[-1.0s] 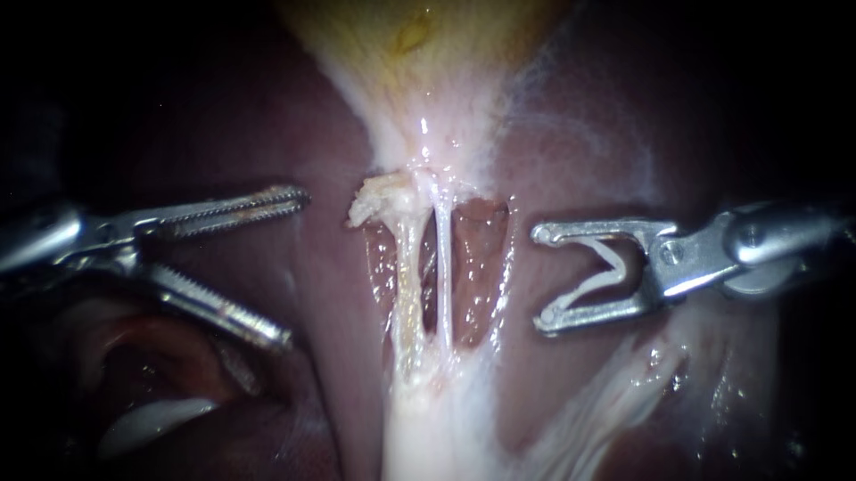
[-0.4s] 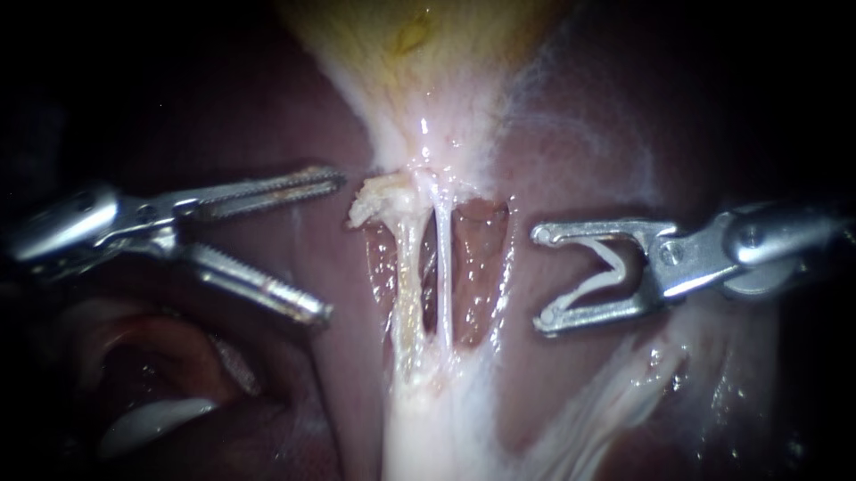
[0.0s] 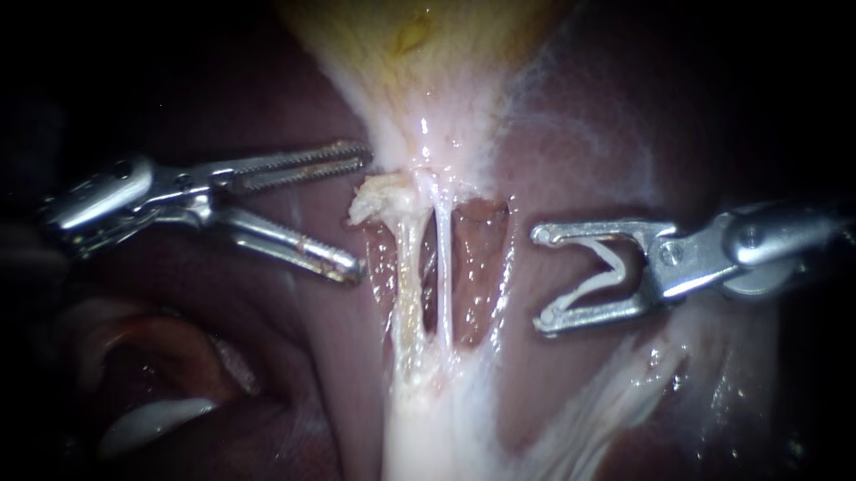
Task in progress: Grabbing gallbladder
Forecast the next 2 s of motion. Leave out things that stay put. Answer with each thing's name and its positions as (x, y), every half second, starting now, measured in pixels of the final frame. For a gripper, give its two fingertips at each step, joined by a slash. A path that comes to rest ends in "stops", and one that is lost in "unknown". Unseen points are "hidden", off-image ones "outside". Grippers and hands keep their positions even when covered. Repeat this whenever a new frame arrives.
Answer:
left gripper: (369, 155)/(361, 273) (397, 167)/(393, 261) (408, 195)/(400, 216) (373, 184)/(366, 205) (344, 173)/(338, 195)

